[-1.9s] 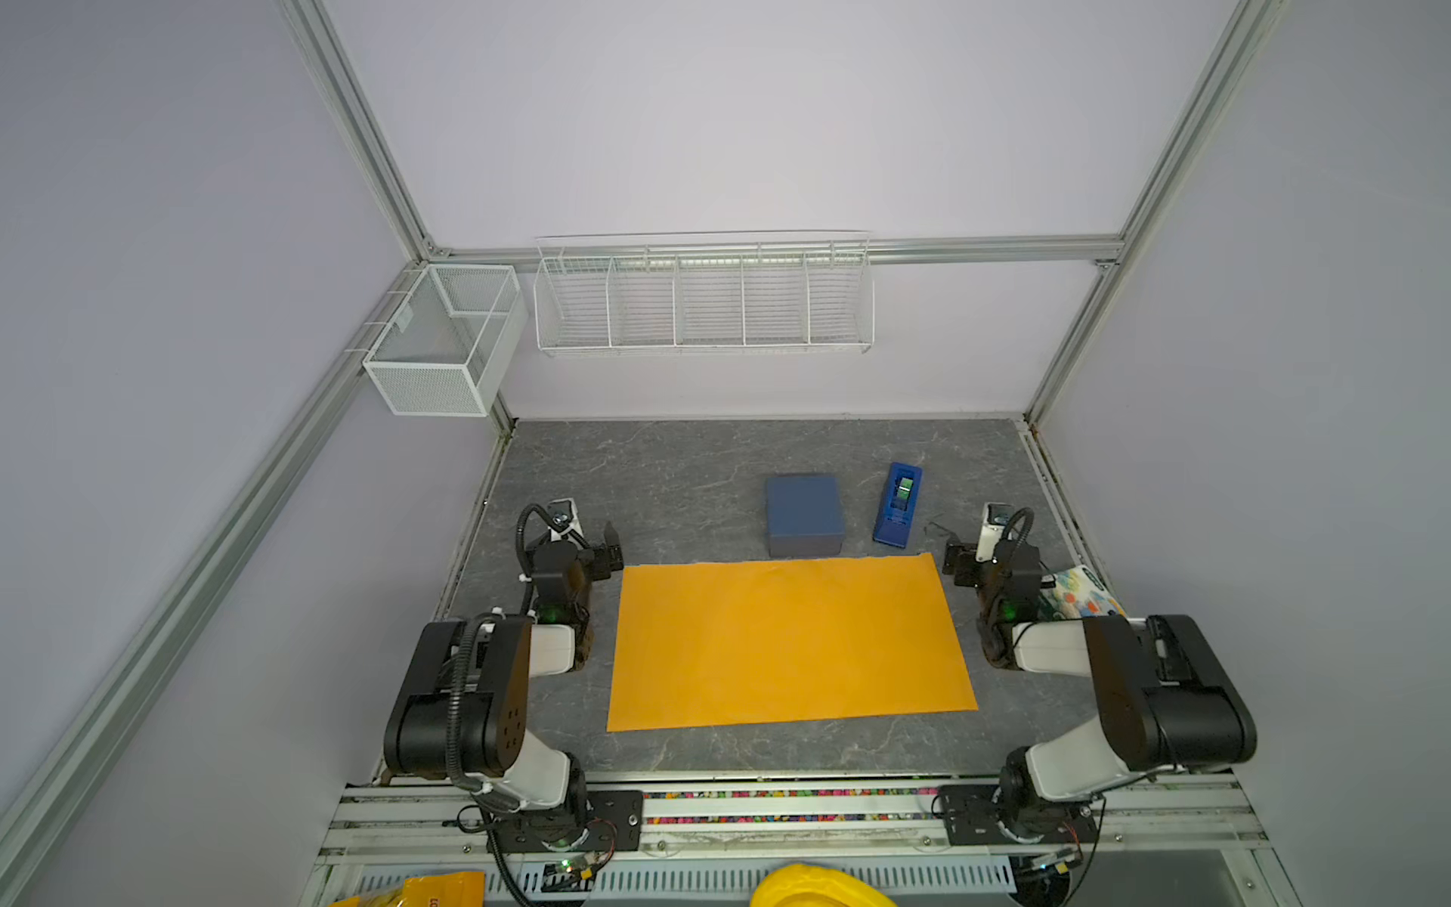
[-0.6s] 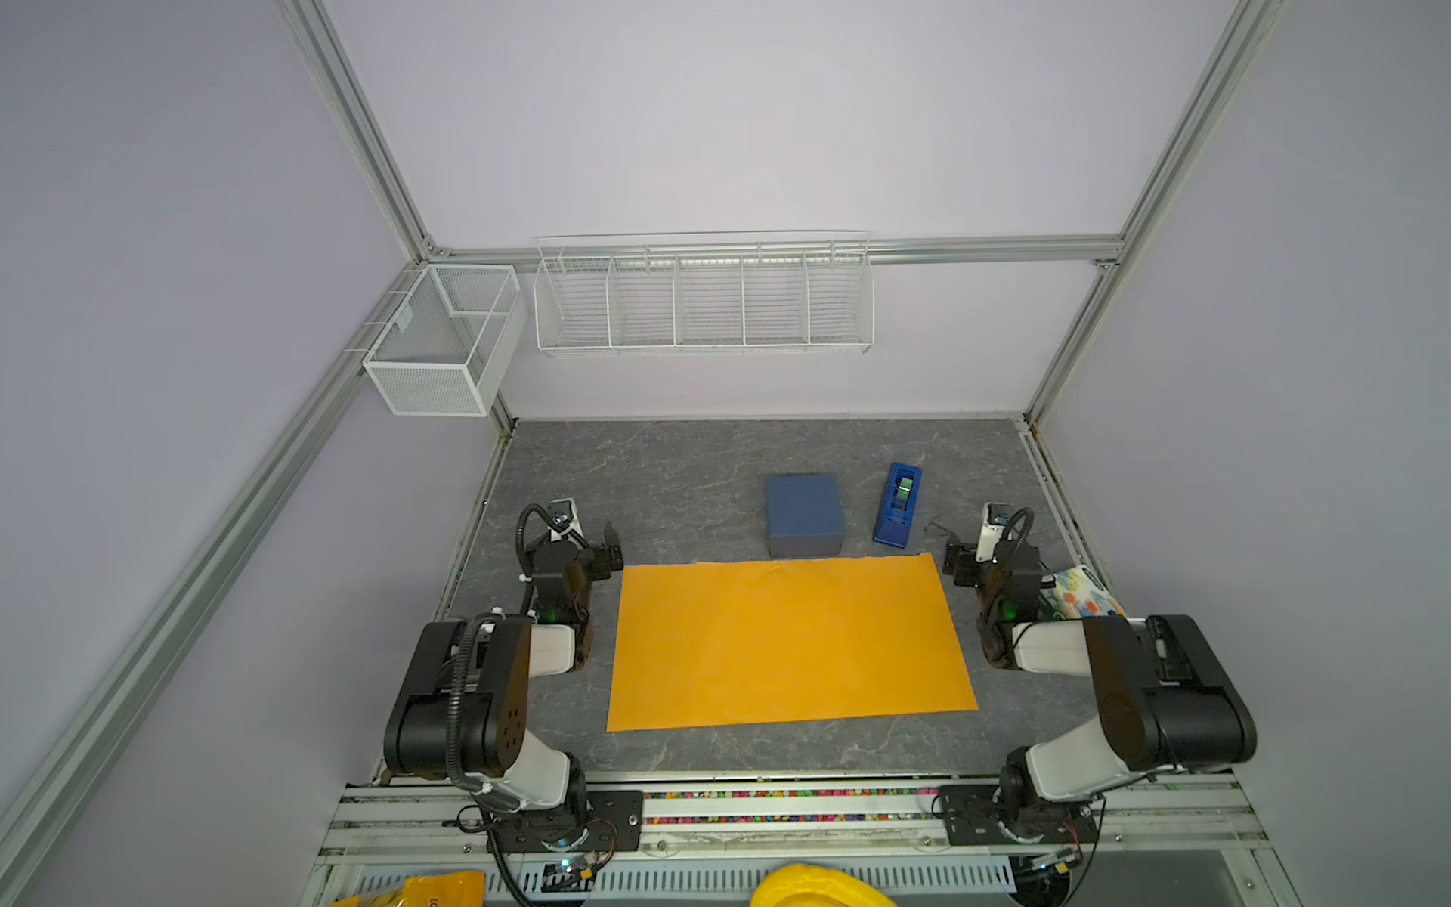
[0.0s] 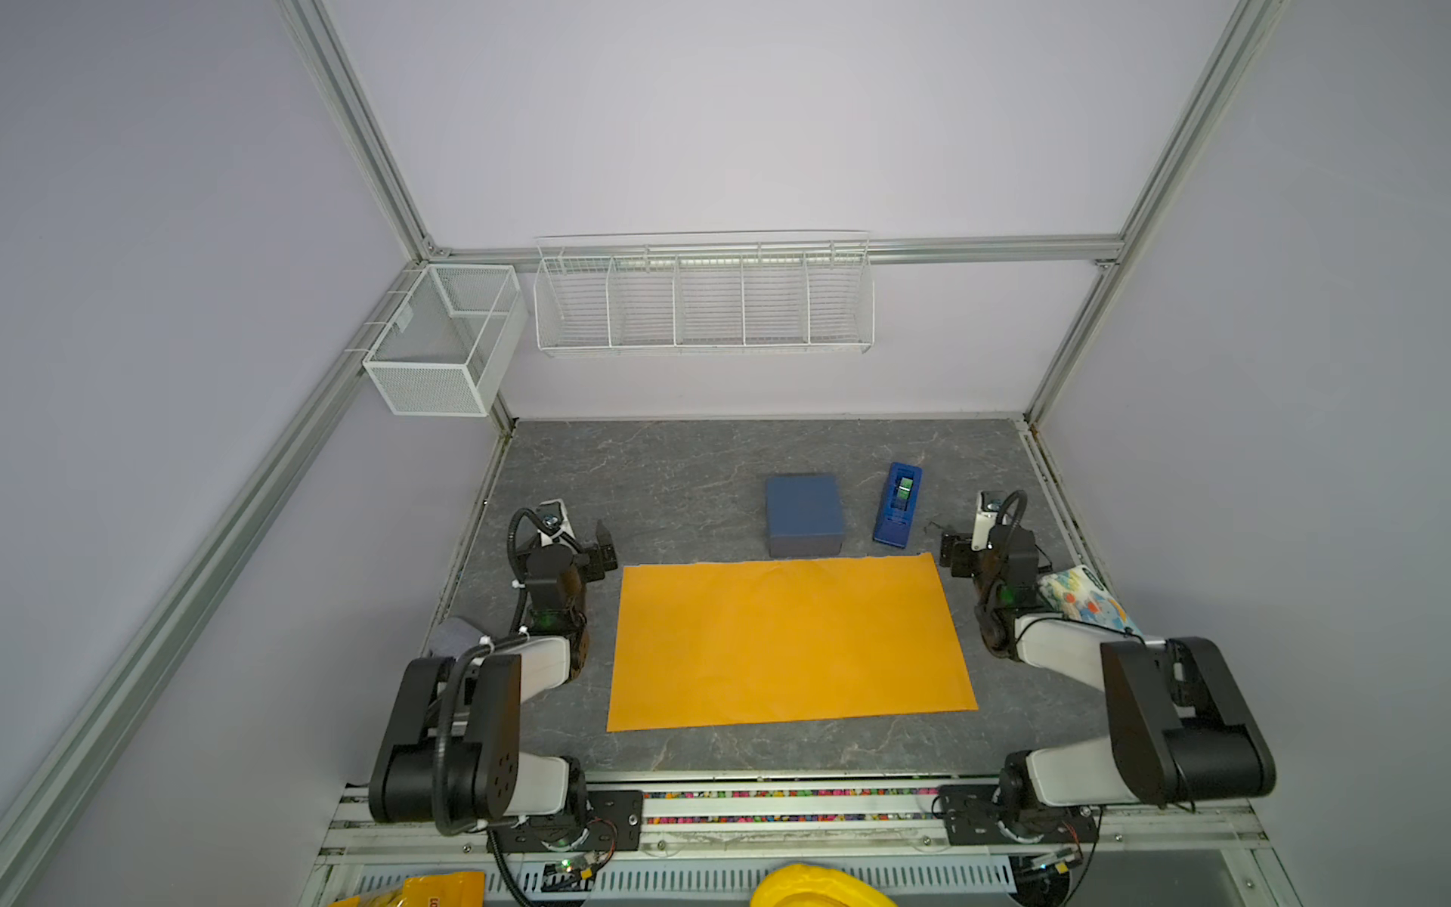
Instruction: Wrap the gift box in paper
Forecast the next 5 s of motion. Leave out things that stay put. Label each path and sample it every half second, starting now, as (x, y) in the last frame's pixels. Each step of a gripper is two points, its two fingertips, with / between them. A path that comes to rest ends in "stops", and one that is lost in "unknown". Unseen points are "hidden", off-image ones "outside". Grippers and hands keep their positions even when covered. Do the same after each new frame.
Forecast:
dark blue gift box: (805, 515) (802, 514) (791, 514) (779, 513) (773, 512) (771, 513) (771, 519) (769, 519) (780, 515) stops
left gripper: (603, 522)/(569, 524) (632, 487)/(600, 489) (673, 493)/(650, 484) (714, 499)/(700, 480) (738, 507)/(738, 486) (752, 516)/(768, 498) (744, 528)/(759, 515) (739, 524)/(755, 506) (744, 510)/(759, 497) stops
right gripper: (945, 531)/(977, 531) (898, 469)/(926, 471) (854, 486)/(877, 492) (810, 502)/(828, 514) (794, 507)/(811, 521) (791, 506)/(809, 519) (791, 508)/(809, 519) (798, 510)/(816, 522) (809, 503)/(828, 517) stops

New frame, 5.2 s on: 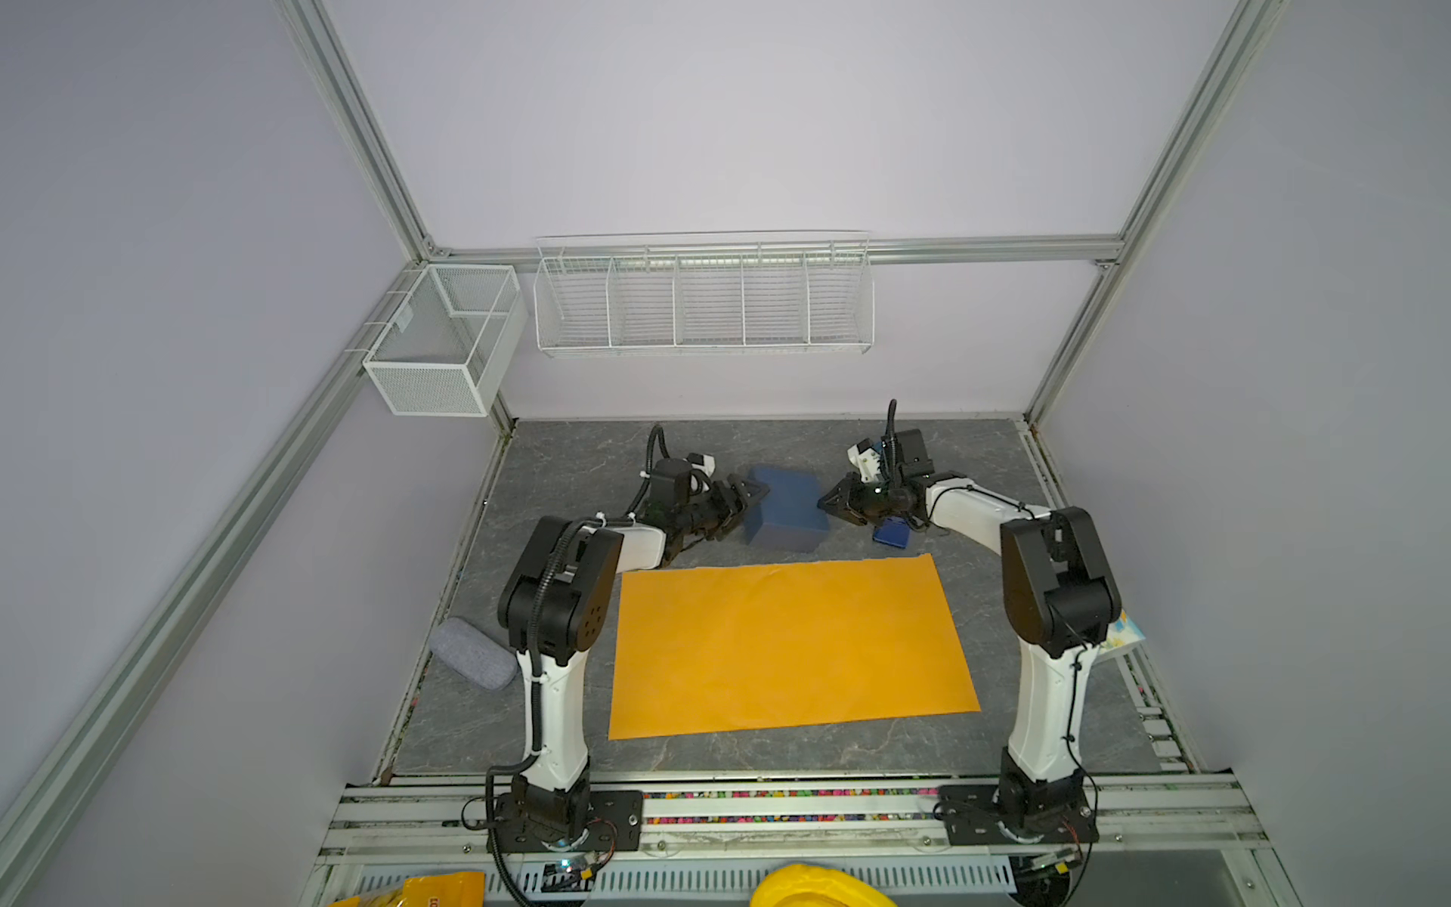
dark blue gift box: (787, 508) (787, 508) (802, 557) (801, 605) (800, 618) (789, 632) (787, 635) (789, 634) (795, 634) stops
left gripper: (744, 519)/(769, 492) (744, 517)/(766, 488) (753, 566)/(783, 539) (757, 609)/(785, 583) (754, 620)/(784, 595) (749, 627)/(775, 605) (750, 627)/(778, 607) (755, 625)/(785, 604) (759, 623)/(792, 601) (764, 621)/(798, 600) (768, 620)/(803, 598)
right gripper: (819, 503)/(837, 517) (837, 499)/(855, 512) (874, 525)/(893, 539) (886, 541)/(904, 557) (885, 551)/(903, 567) (875, 559)/(893, 573) (843, 591)/(864, 602) (821, 615)/(843, 626) (820, 618)/(843, 629) stops

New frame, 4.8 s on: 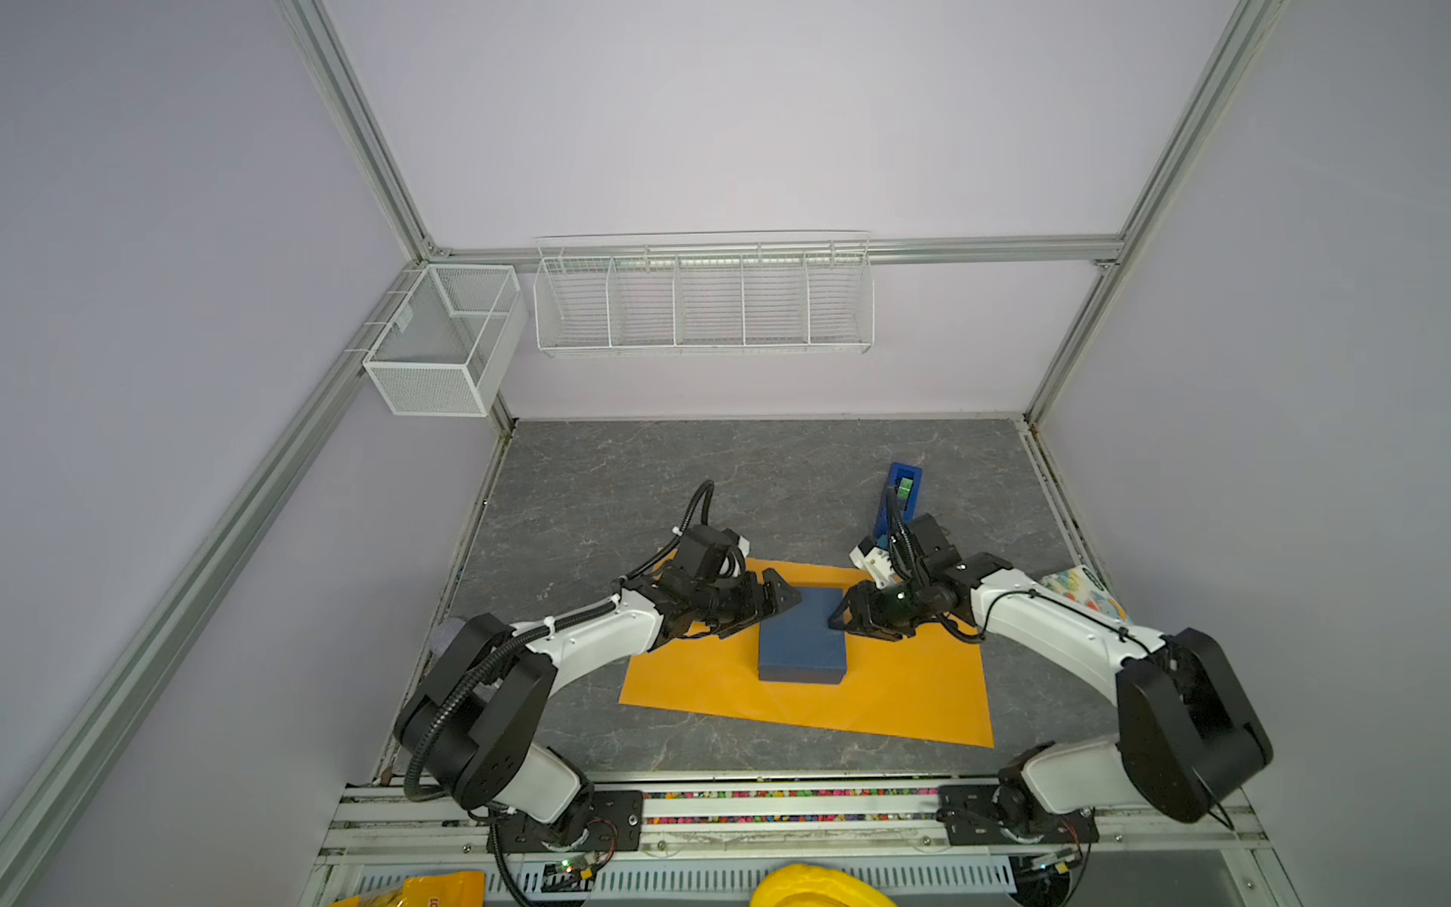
left gripper: (766, 621)/(800, 599) (772, 617)/(807, 596) (774, 617)/(809, 598) (769, 626)/(800, 610) (777, 626)/(810, 610) (780, 624)/(813, 609) (780, 622)/(812, 608) (765, 616)/(791, 602) (740, 607)/(755, 594) (710, 599)/(724, 585) (686, 593)/(702, 580)
right gripper: (828, 621)/(850, 633) (832, 627)/(854, 638) (832, 629)/(854, 640) (823, 624)/(846, 635) (833, 629)/(856, 638) (838, 632)/(861, 642) (840, 634)/(863, 645) (875, 635)/(897, 645) (932, 635)/(953, 642) (913, 613)/(934, 621) (883, 594)/(906, 603)

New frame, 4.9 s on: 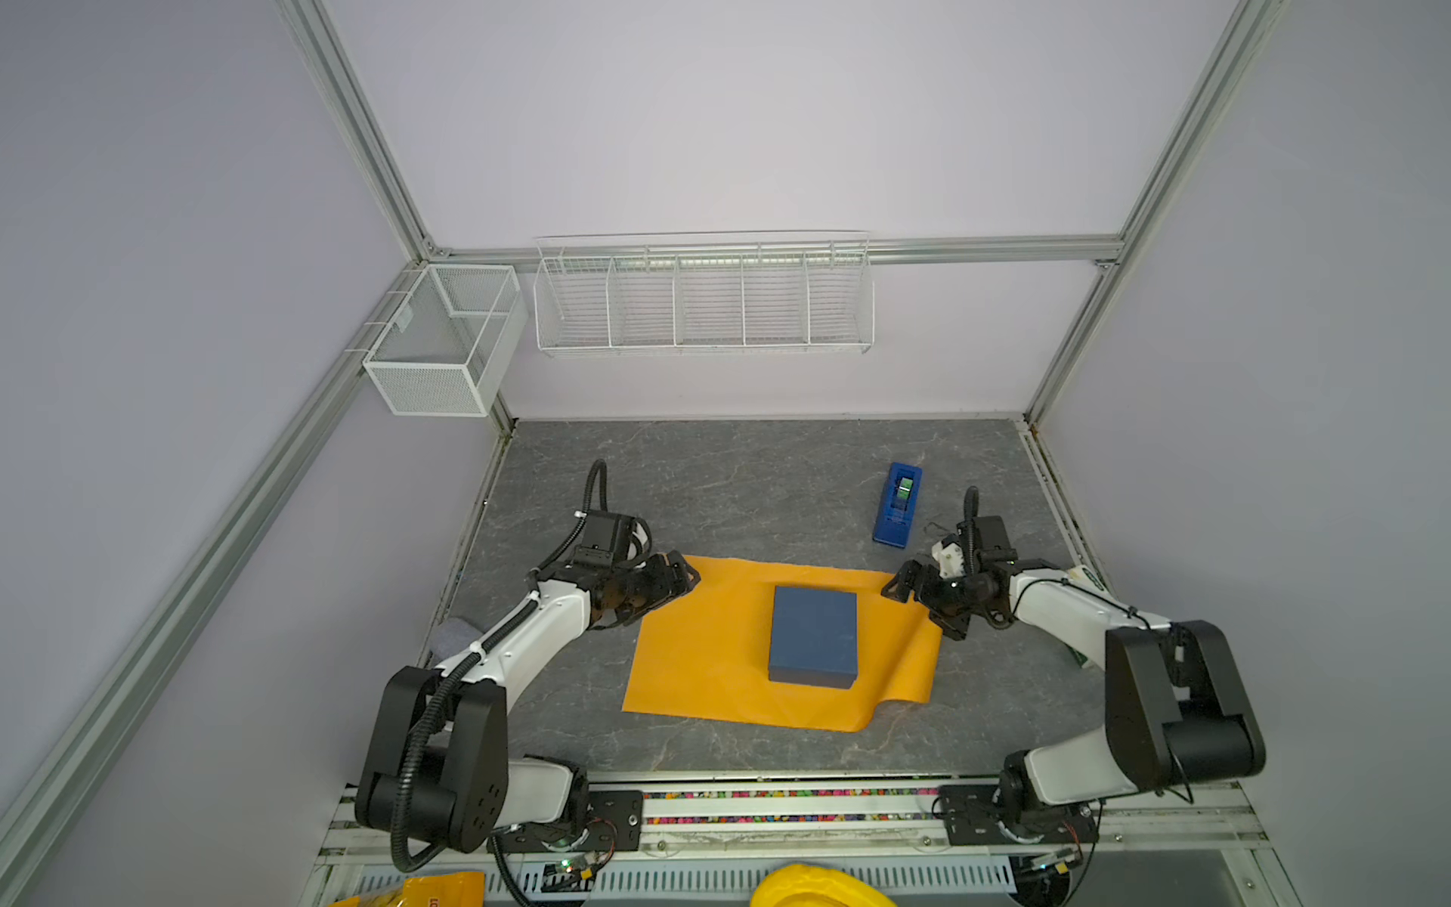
orange wrapping paper: (791, 644) (794, 644) (802, 642) (803, 642) (794, 642) (773, 639) (764, 637) stops
left gripper: (685, 592)/(701, 578) (692, 599)/(710, 585) (698, 599)/(715, 587) (710, 592)/(725, 580) (752, 580)/(765, 568) (798, 578)/(814, 564) (809, 590)/(825, 574) (805, 593)/(816, 578) (796, 594)/(803, 580) (780, 592)/(789, 583) (771, 599)/(778, 592)
right gripper: (882, 592)/(905, 601) (889, 603)/(911, 612) (902, 621)/(924, 633) (922, 636)/(940, 649) (914, 642)/(929, 653) (860, 640)/(874, 651) (820, 641)/(833, 651) (806, 644)/(819, 654) (798, 646)/(812, 658) (819, 617)/(832, 628) (807, 635)/(823, 644)

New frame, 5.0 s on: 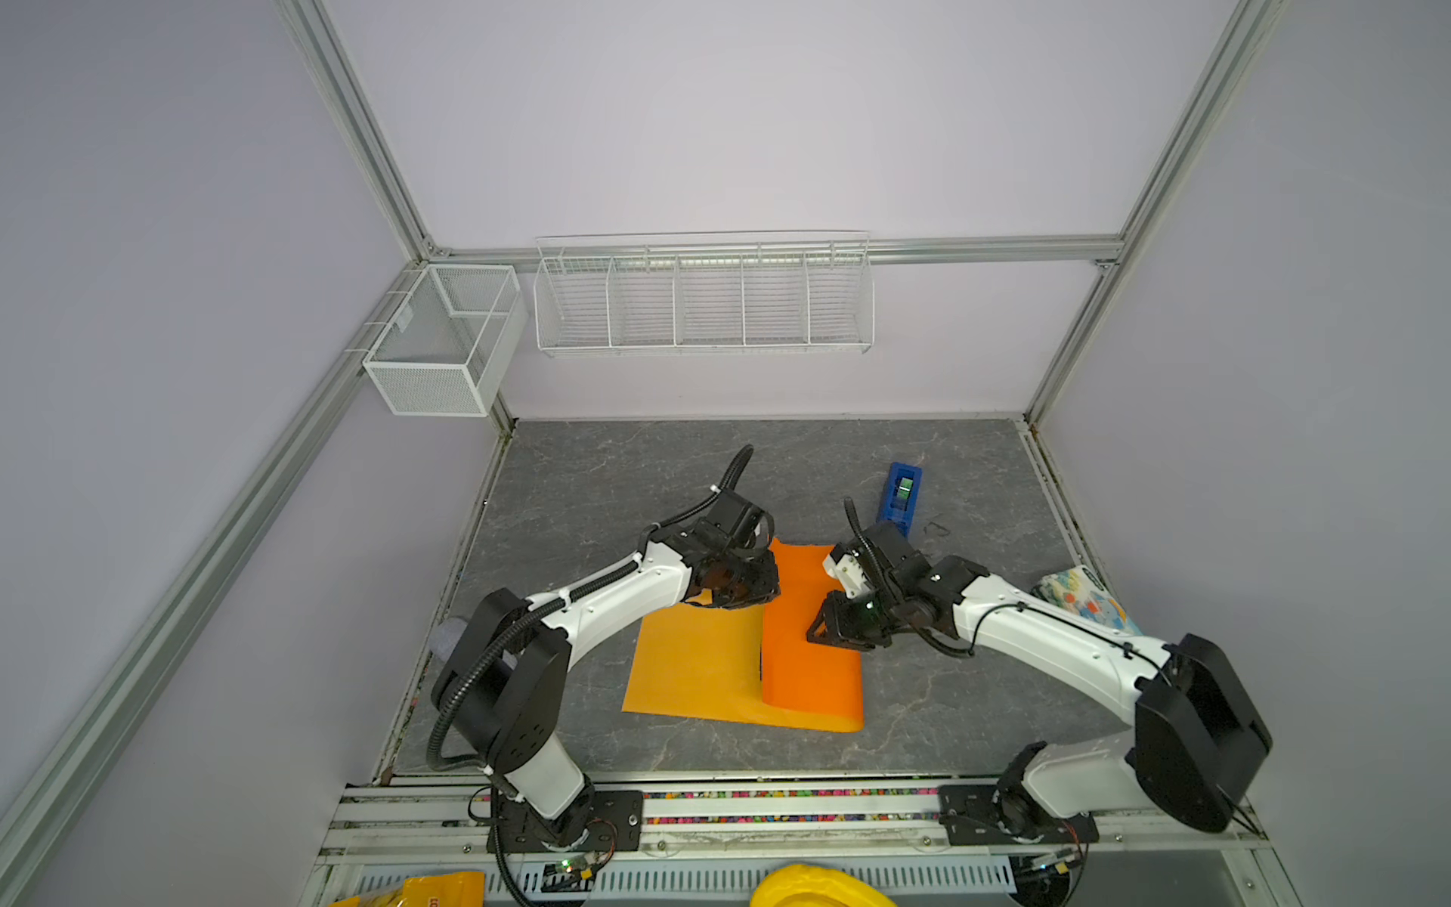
left gripper: (771, 599)/(778, 592) (767, 604)/(781, 594) (771, 601)/(789, 590) (794, 574)/(812, 562) (784, 596)/(803, 587) (773, 610)/(789, 599) (762, 604)/(774, 597) (754, 609)/(764, 602) (760, 610)/(774, 600) (763, 619)/(781, 609) (765, 629)/(786, 619)

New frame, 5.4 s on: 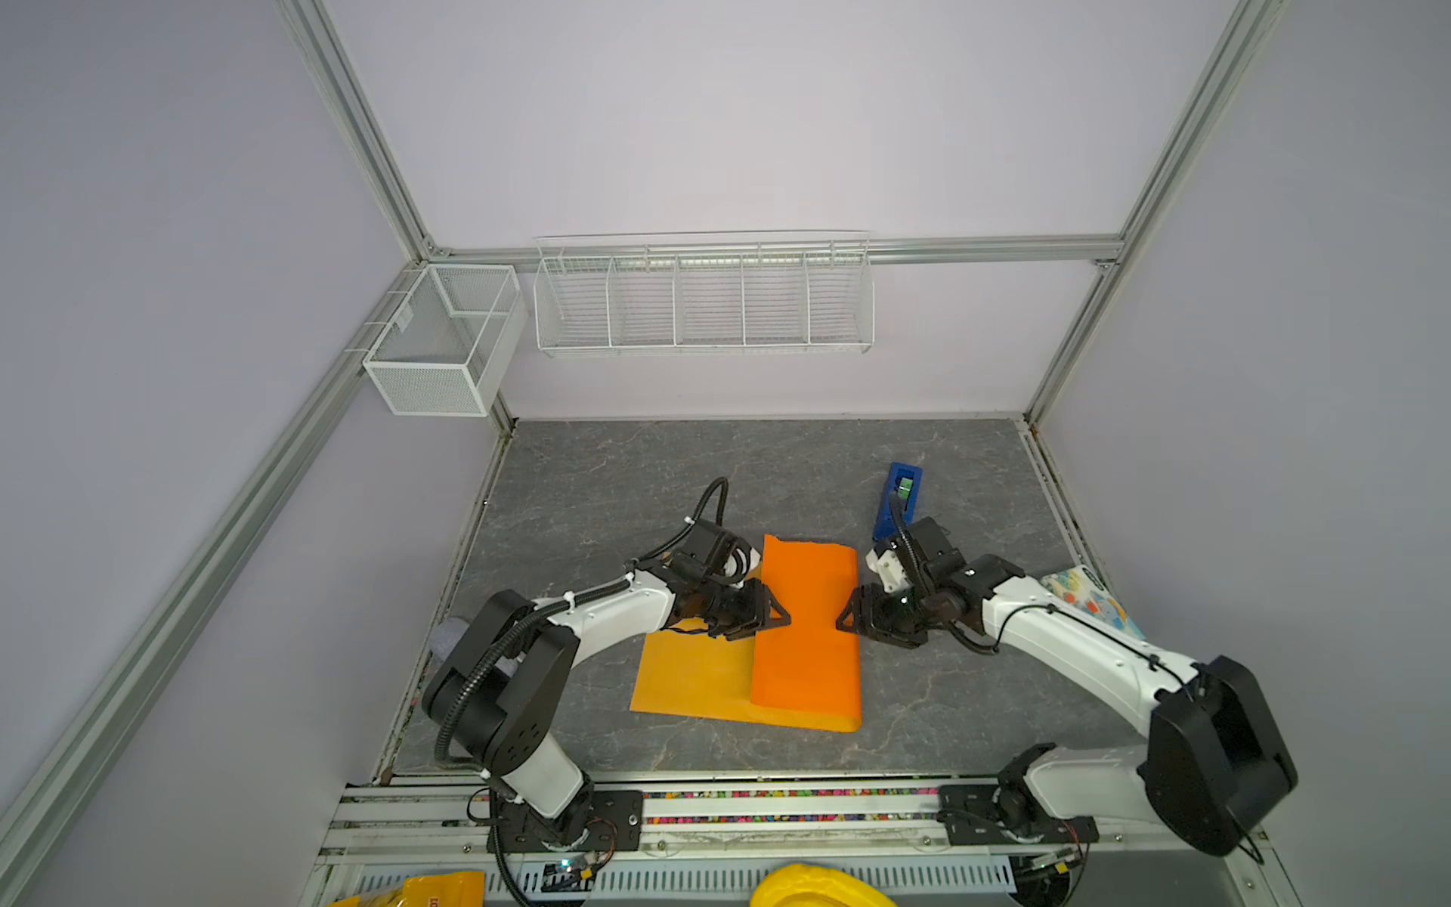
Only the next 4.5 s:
orange wrapping paper: (757, 637) (759, 637) (757, 613) stops
left gripper: (766, 630)/(791, 619) (766, 630)/(791, 619) (762, 604)/(787, 594) (762, 599)/(787, 588) (762, 596)/(787, 585) (762, 596)/(787, 585) (757, 602)/(782, 590) (750, 610)/(774, 599) (736, 613)/(759, 602) (648, 635)/(671, 624)
right gripper: (837, 624)/(857, 635) (825, 630)/(855, 642) (818, 609)/(848, 621) (817, 600)/(846, 610) (822, 590)/(848, 600) (817, 585)/(840, 596) (798, 587)/(821, 599) stops

